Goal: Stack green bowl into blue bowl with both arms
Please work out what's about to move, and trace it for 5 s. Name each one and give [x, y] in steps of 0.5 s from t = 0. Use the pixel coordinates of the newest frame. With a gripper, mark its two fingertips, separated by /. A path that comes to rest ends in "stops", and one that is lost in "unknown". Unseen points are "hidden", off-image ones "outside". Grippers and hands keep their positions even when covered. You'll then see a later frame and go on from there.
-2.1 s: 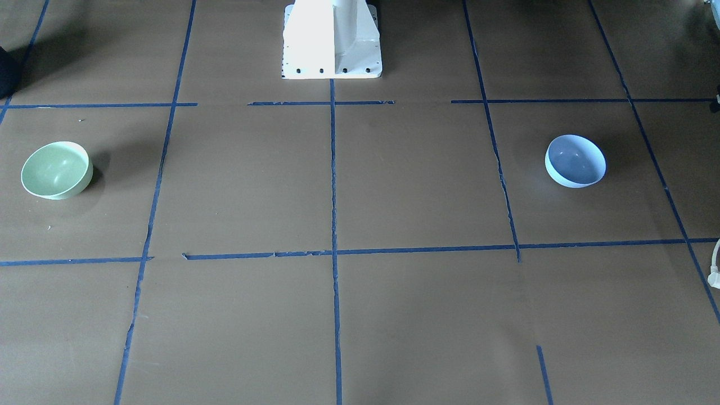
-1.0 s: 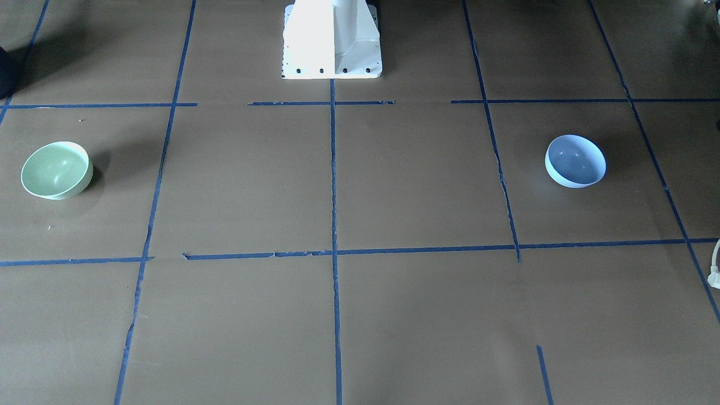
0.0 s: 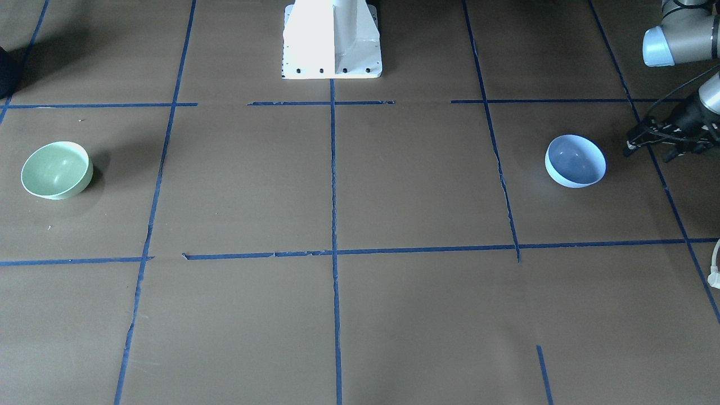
blue bowl: [575, 162] [575, 162] [575, 161] [540, 164] [472, 171] [404, 178] [355, 170] [336, 168] stops
robot's left gripper: [658, 161]/[622, 156] [622, 161]/[589, 160] [601, 164]/[591, 163] [586, 161]/[585, 161] [543, 176]/[541, 176] [425, 174]/[424, 174] [372, 164]/[370, 165] [363, 164]/[359, 165] [395, 163]/[367, 165] [547, 167]/[504, 161] outside/[692, 133]

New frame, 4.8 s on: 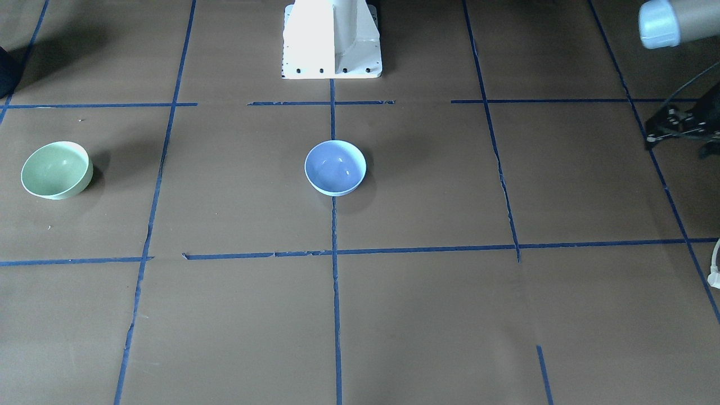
green bowl: [57, 171] [57, 171] [57, 171] [73, 172] [136, 179] [200, 185] [256, 181] [303, 168] [337, 159] stops
robot's left gripper: [690, 157]/[641, 149] outside stops
robot's right gripper: outside outside [46, 178]/[6, 185] [58, 178]/[27, 184] [52, 183]/[48, 183] [130, 196]/[128, 196] [281, 173]/[279, 173] [315, 158]/[314, 158] [313, 159]/[311, 159] [320, 165]/[294, 164] [258, 193]/[215, 194]

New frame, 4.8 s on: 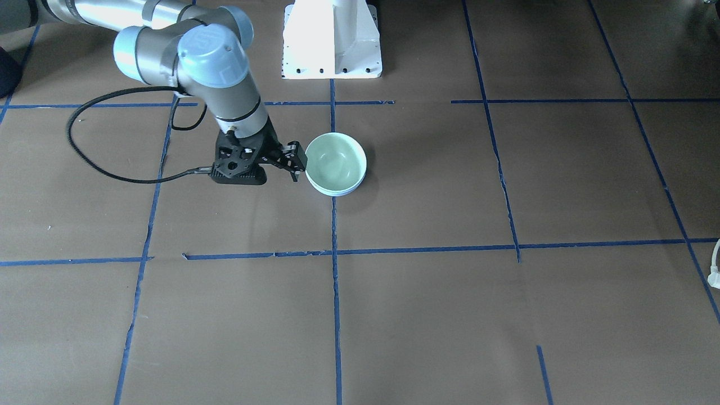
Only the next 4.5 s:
robot's right gripper: [296, 179]/[256, 178] [134, 215]/[85, 224] outside outside outside outside outside outside outside outside

